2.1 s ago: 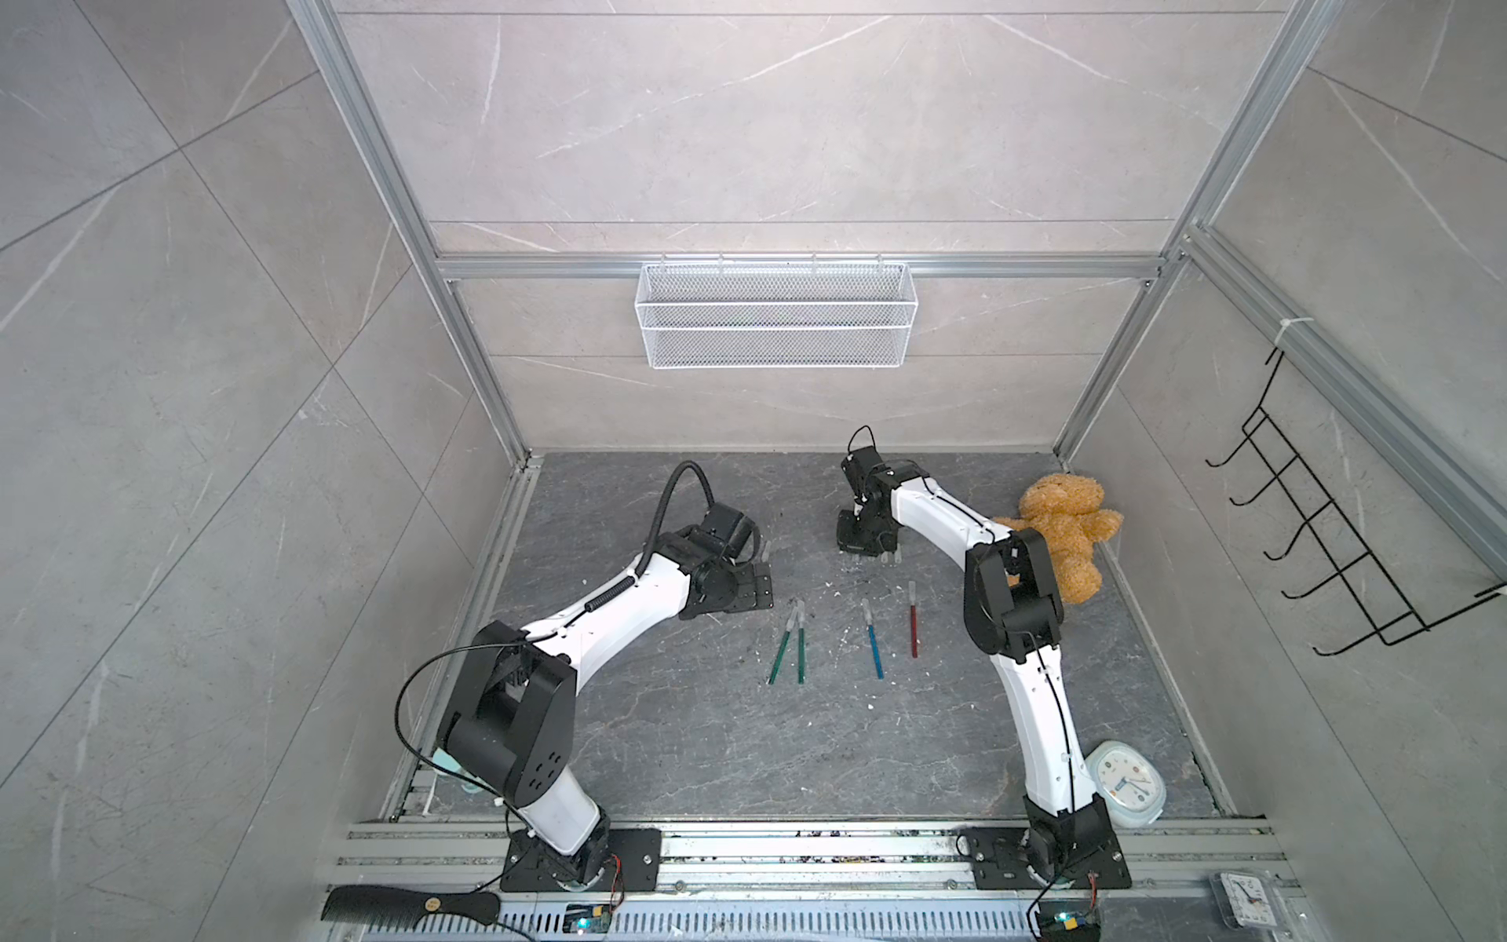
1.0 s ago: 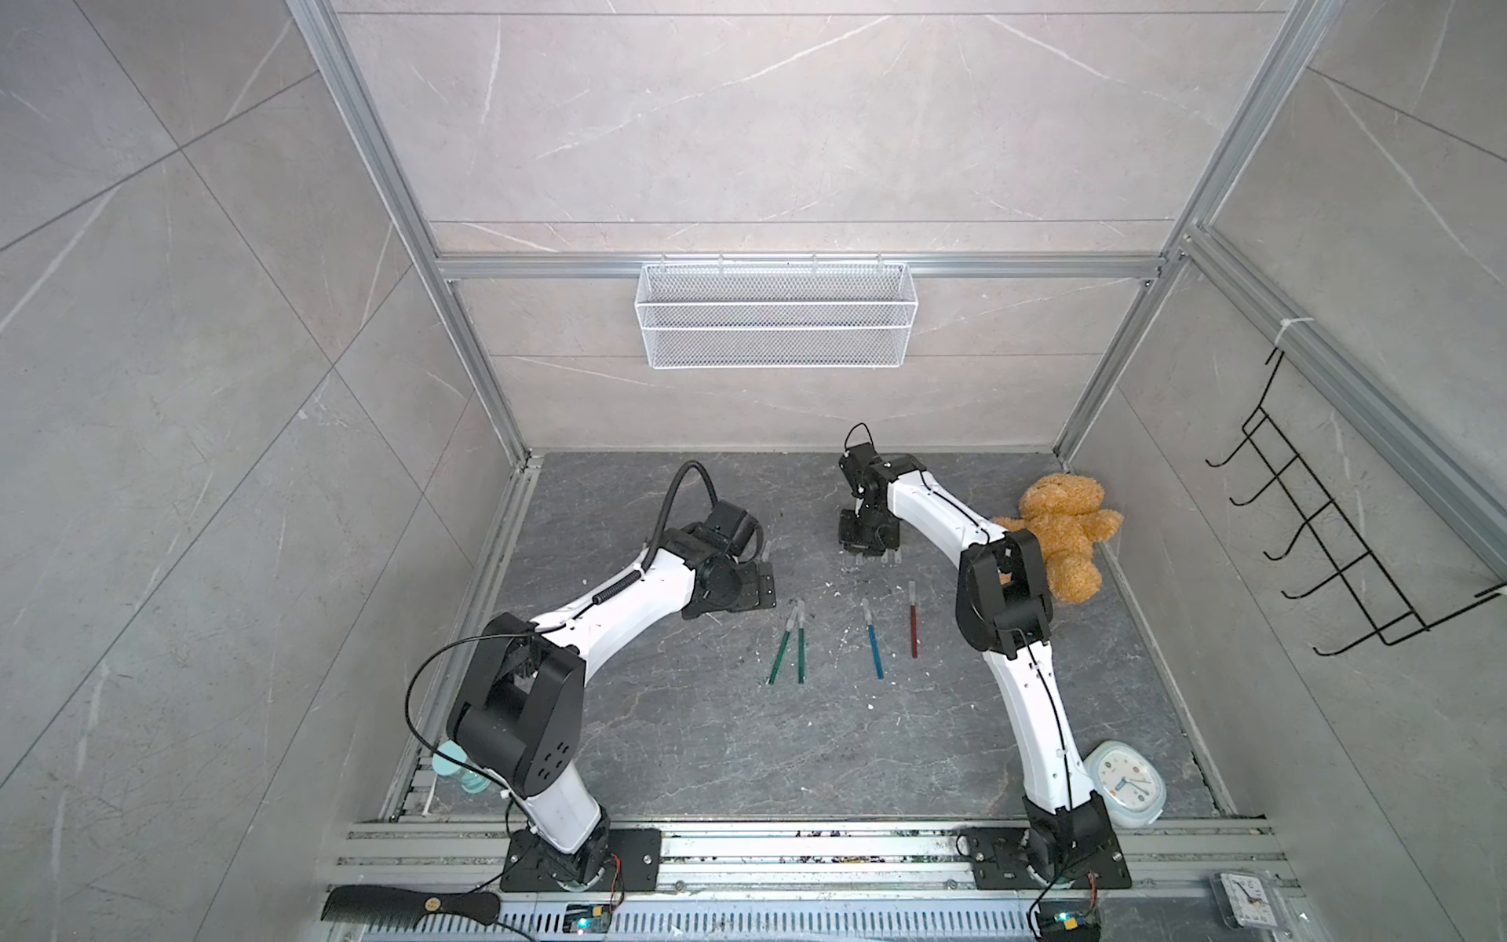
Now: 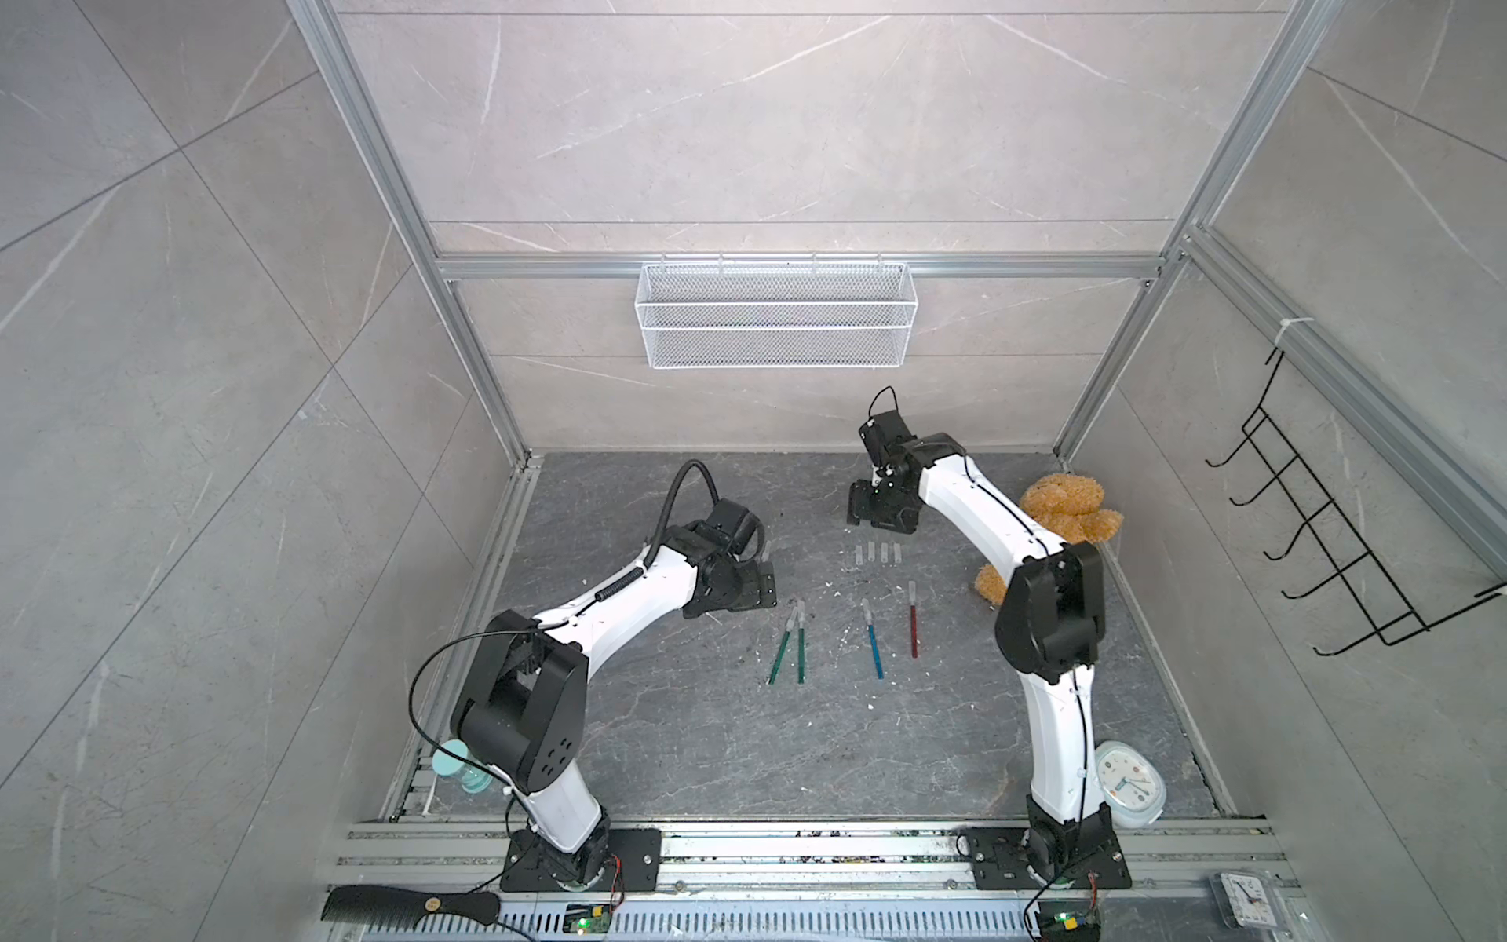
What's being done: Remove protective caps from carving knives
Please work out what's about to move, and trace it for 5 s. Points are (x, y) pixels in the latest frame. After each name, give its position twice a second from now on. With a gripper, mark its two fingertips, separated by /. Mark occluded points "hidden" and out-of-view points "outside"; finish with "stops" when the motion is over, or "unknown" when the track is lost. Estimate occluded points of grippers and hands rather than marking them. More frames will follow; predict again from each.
red carving knife: hidden hidden (758, 584) (758, 584) (758, 584) (758, 584) (756, 586) (753, 589) (770, 603) (776, 628) (793, 635)
robot's left gripper: (712, 605)/(768, 596) (715, 605)/(768, 600) (727, 591)/(775, 588) (737, 590)/(772, 590) (745, 590)/(768, 591) (751, 584)/(763, 585) (754, 585)/(760, 585) (752, 588)/(755, 589) (767, 601)/(769, 601) (779, 625)/(782, 626) (799, 637)/(801, 637)
robot's right gripper: (852, 521)/(888, 527) (856, 545)/(911, 556) (852, 604)/(903, 612) (846, 595)/(895, 604) (842, 597)/(891, 605) (841, 597)/(888, 605) (840, 599)/(888, 607) (839, 601)/(888, 609) (835, 596)/(880, 604) (824, 590)/(857, 600) (804, 591)/(828, 601)

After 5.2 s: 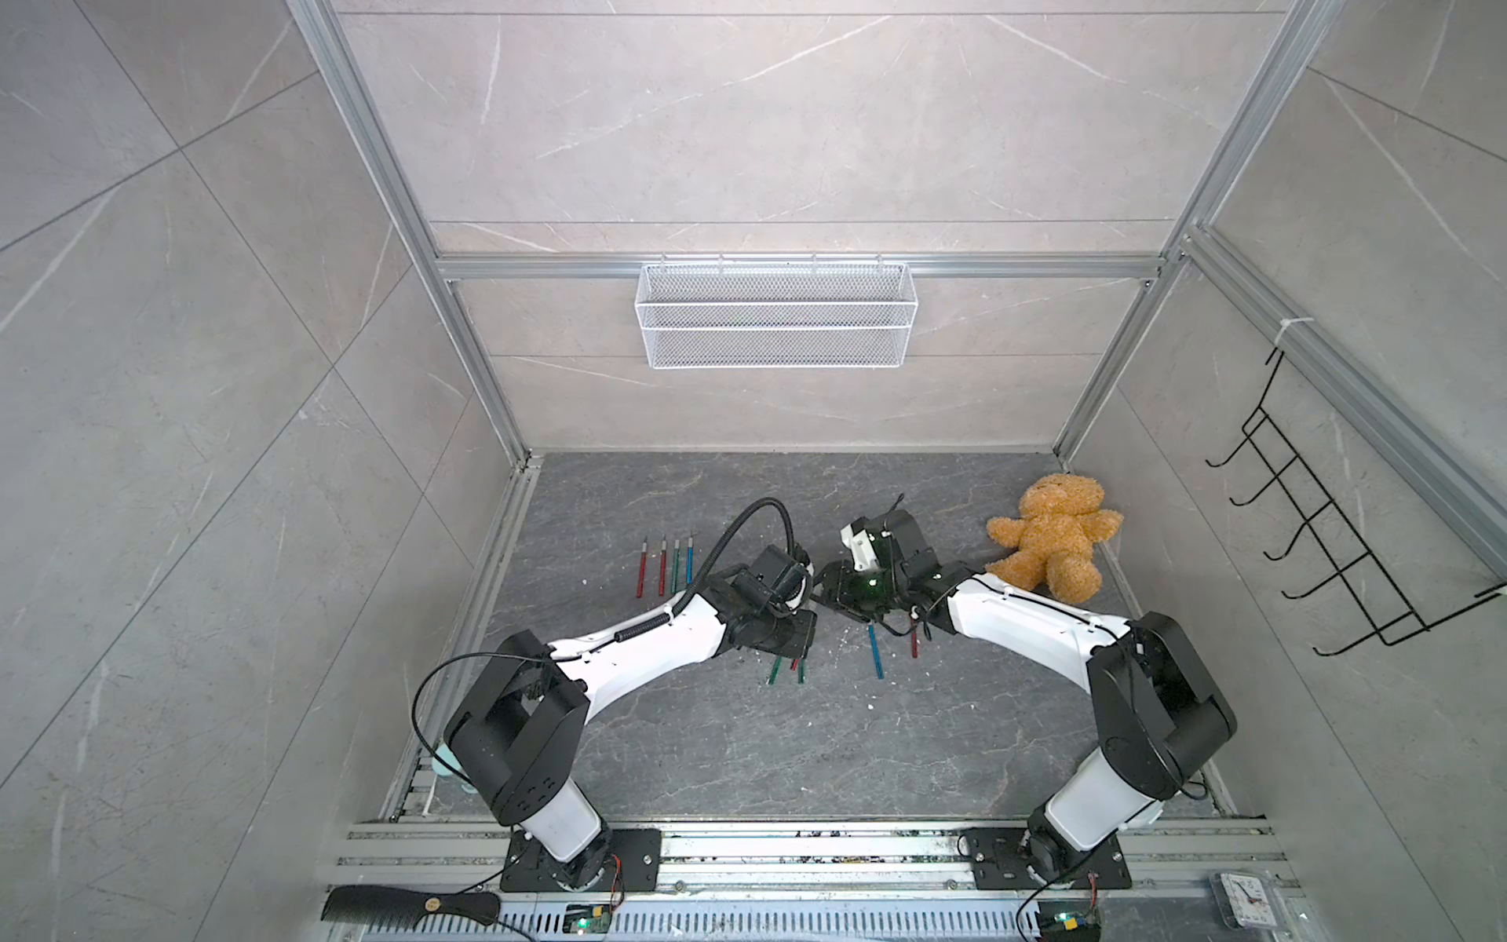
robot's right gripper: (803, 591)/(822, 601) (807, 591)/(819, 597) (809, 593)/(817, 597) (810, 593)/(816, 596) (810, 591)/(815, 594) (809, 589)/(814, 592) (808, 584)/(813, 586) (810, 581)/(815, 584) (811, 577)/(817, 579) (811, 565)/(816, 567) (825, 520)/(831, 523)

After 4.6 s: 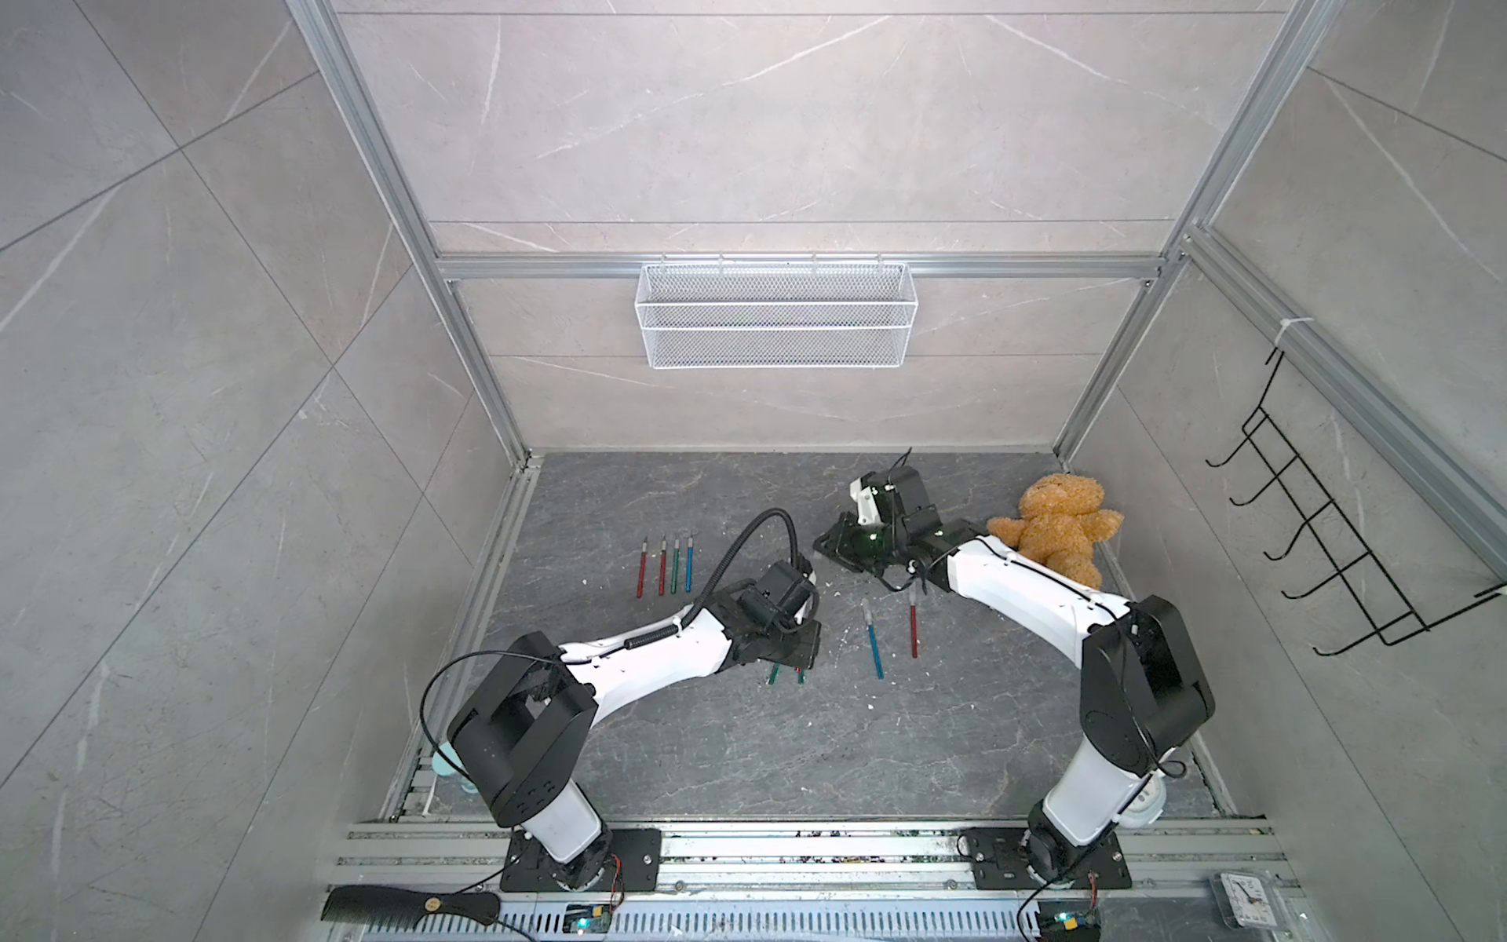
red carving knife: hidden hidden (735, 596) (722, 585) (709, 574) stops
robot's left gripper: (808, 646)/(811, 647) (796, 648)/(800, 649) (734, 597)/(738, 596) (719, 584)/(723, 584) (705, 576)/(708, 575) stops
robot's right gripper: (815, 545)/(821, 548) (830, 518)/(835, 521) (850, 542)/(855, 545) (840, 585)/(845, 586) (830, 588)/(835, 589) stops

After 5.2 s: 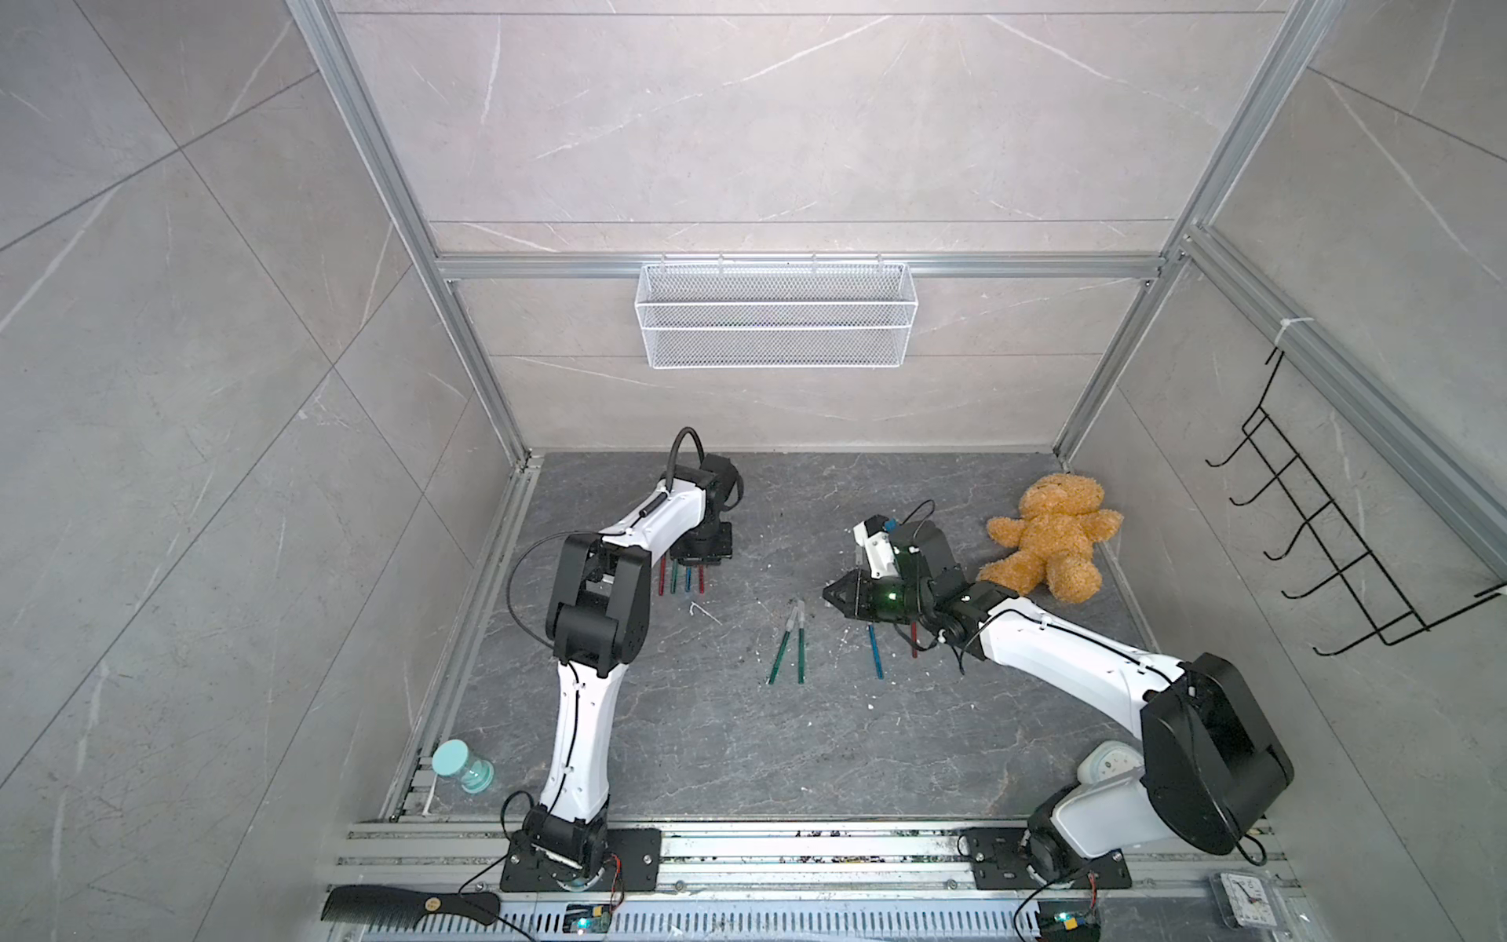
robot's left gripper: (698, 564)/(709, 564) (681, 523)/(713, 520) (644, 572)/(706, 569) (649, 594)/(712, 603) (653, 598)/(715, 608) (654, 599)/(716, 610) (656, 598)/(717, 609) (656, 599)/(718, 610) (661, 598)/(722, 610) (680, 605)/(740, 615) (728, 633)/(783, 646)
robot's right gripper: (824, 594)/(830, 595) (829, 590)/(835, 591) (835, 568)/(842, 569) (844, 553)/(850, 554) (839, 561)/(845, 561) (842, 557)/(848, 557) (843, 557)/(852, 558) (839, 547)/(854, 549) (837, 536)/(865, 538) (865, 537)/(914, 544) (870, 602)/(926, 607)

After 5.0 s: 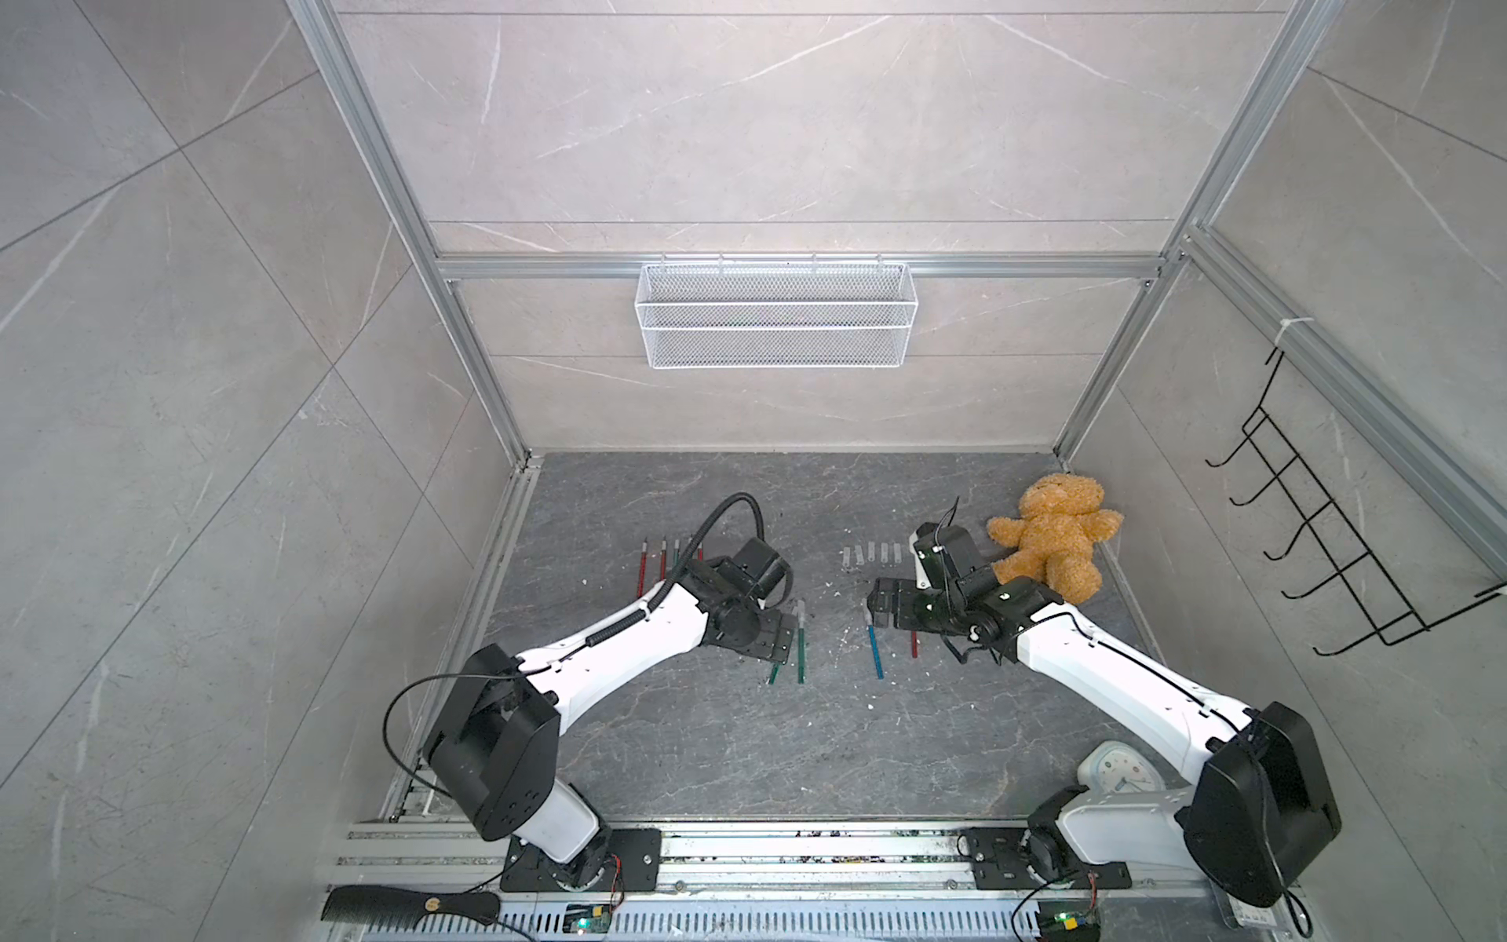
robot's left gripper: (728, 633)/(783, 646) (751, 660)/(788, 671) (762, 664)/(785, 671) (772, 663)/(783, 666) (776, 664)/(781, 665) (767, 667)/(769, 668) (766, 660)/(769, 661) (788, 663)/(791, 663) (798, 666)/(801, 667) stops
robot's right gripper: (870, 602)/(926, 607) (864, 603)/(919, 611) (862, 607)/(915, 614) (859, 604)/(911, 611) (859, 603)/(911, 610) (855, 606)/(906, 613) (849, 607)/(897, 613) (818, 611)/(851, 620) (808, 612)/(828, 619) (806, 608)/(821, 613) (809, 607)/(814, 609)

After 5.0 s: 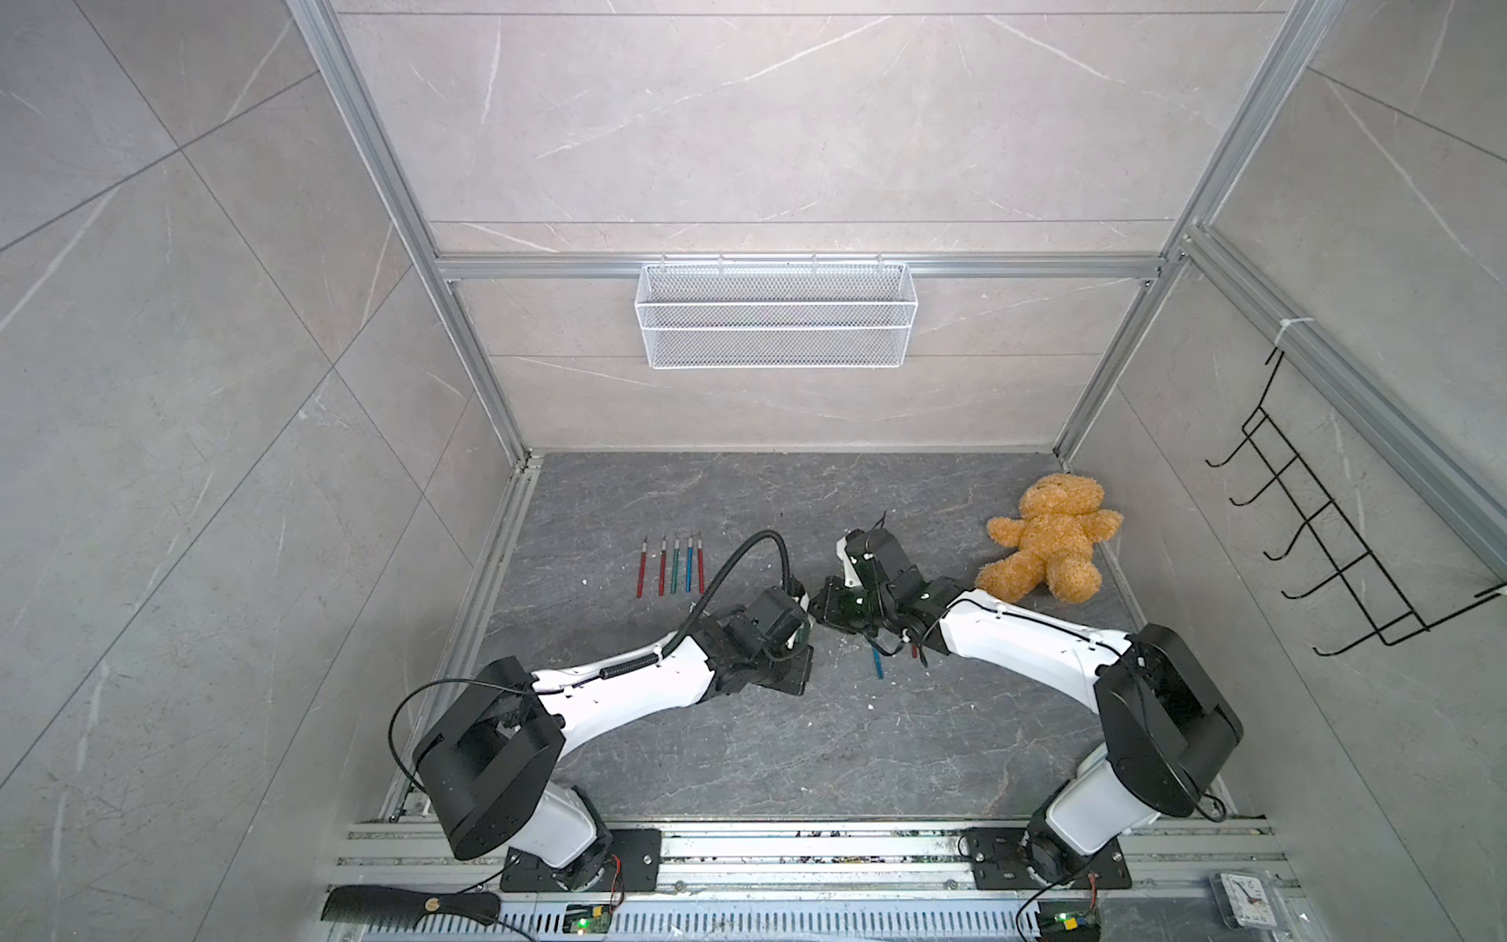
robot's left gripper: (801, 669)/(803, 669) (798, 668)/(801, 669) (798, 667)/(801, 668) (803, 664)/(805, 665) (807, 661)/(810, 662) (808, 656)/(810, 657) (806, 673)/(809, 674) (794, 667)/(796, 669) (733, 606)/(735, 606) (720, 578)/(722, 578) (718, 569)/(721, 569)
robot's right gripper: (809, 607)/(814, 609) (807, 607)/(811, 609) (807, 605)/(812, 607) (813, 603)/(817, 605) (821, 600)/(824, 603) (822, 595)/(826, 598) (825, 561)/(830, 564) (842, 548)/(846, 550) (858, 586)/(862, 587) (843, 603)/(847, 604) (835, 600)/(838, 601)

